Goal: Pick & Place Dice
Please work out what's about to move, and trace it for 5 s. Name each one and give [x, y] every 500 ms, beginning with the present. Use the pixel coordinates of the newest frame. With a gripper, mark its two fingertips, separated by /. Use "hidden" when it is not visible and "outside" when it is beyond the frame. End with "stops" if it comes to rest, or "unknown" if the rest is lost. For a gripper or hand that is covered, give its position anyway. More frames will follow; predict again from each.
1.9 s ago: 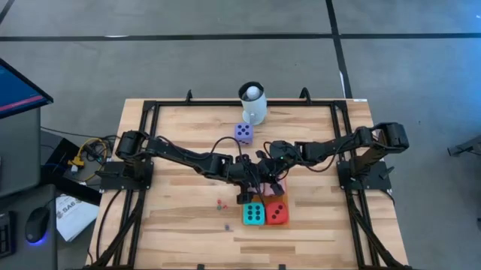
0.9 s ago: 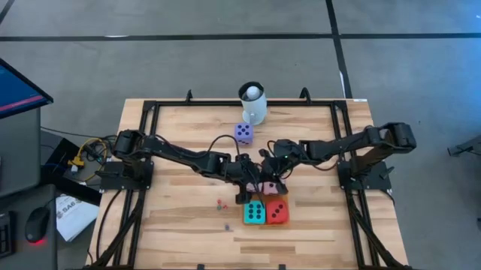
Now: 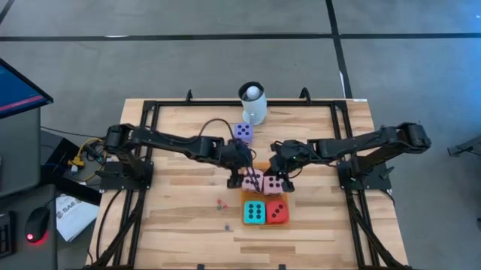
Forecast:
large pink die: [253, 180] [253, 180] [253, 180] [253, 180] [253, 182] [253, 186] [253, 190] stops
robot's left gripper: [247, 159]/[247, 174] [249, 146]/[251, 158] [244, 150]/[245, 156] [232, 155]/[233, 158] [236, 160]/[236, 160] stops
robot's right gripper: [264, 176]/[264, 176] [261, 168]/[261, 168] [260, 159]/[260, 159] [253, 163]/[253, 163] [253, 171]/[253, 171] [253, 175]/[253, 175] [261, 168]/[261, 168] [271, 174]/[271, 174] [271, 168]/[271, 168] [274, 155]/[274, 155] [280, 150]/[280, 150]

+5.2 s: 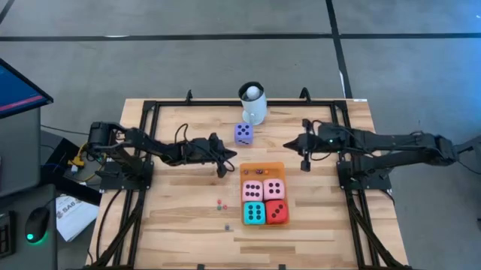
robot's left gripper: [237, 153]/[237, 154] [235, 132]/[235, 132] [232, 122]/[232, 122] [233, 122]/[233, 122] [232, 122]/[232, 122] [233, 118]/[233, 118] [233, 117]/[233, 117] [233, 117]/[233, 117] [233, 118]/[233, 118] [233, 133]/[233, 133] [231, 131]/[231, 131]
robot's right gripper: [283, 146]/[283, 146] [291, 131]/[291, 131] [295, 117]/[295, 117] stops

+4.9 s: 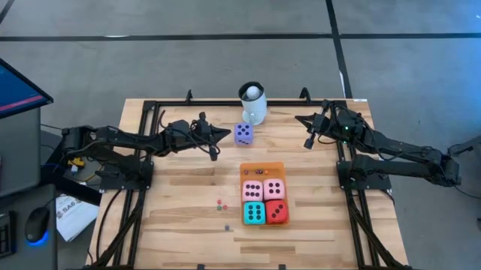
robot's left gripper: [231, 131]/[231, 131] [231, 131]/[231, 131] [231, 132]/[231, 132] [231, 132]/[231, 132] [232, 147]/[232, 147] [225, 172]/[225, 172] [218, 185]/[218, 185] [219, 195]/[219, 195] [214, 198]/[214, 198] [214, 197]/[215, 199] [212, 194]/[217, 202]
robot's right gripper: [295, 117]/[295, 117] [294, 118]/[294, 118] [291, 130]/[291, 130] [296, 142]/[296, 142] [306, 140]/[306, 140] stops

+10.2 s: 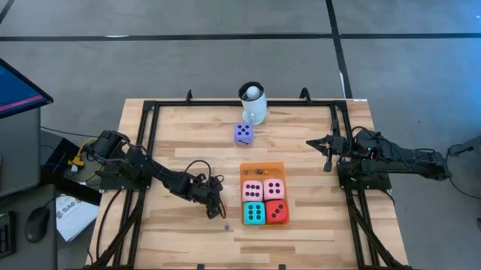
tiny red die: hidden hidden hidden hidden hidden hidden hidden [233, 173] [234, 171] [238, 159] [242, 155]
robot's left gripper: [216, 196]/[219, 204] [216, 198]/[219, 203] [217, 199]/[218, 202] [217, 199]/[218, 202] [217, 199]/[218, 202] [222, 191]/[223, 193] [233, 174]/[234, 176] [234, 171]/[235, 174] [234, 171]/[235, 174] [240, 157]/[241, 159] [241, 151]/[242, 153]

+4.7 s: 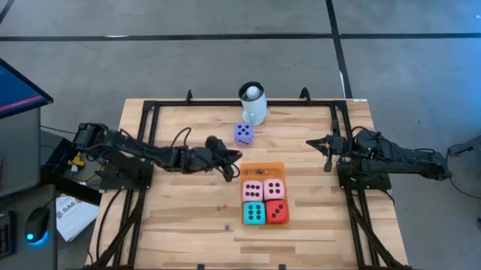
tiny red die: [240, 154] [244, 155] [255, 169] [250, 171] [250, 171] [250, 172] hidden hidden hidden hidden hidden
robot's left gripper: [240, 152]/[242, 154] [245, 155]/[246, 157] [257, 168]/[258, 171] [251, 171]/[252, 173] [251, 170]/[253, 173] [251, 170]/[253, 173] [254, 169]/[256, 172] [256, 164]/[258, 167] stops

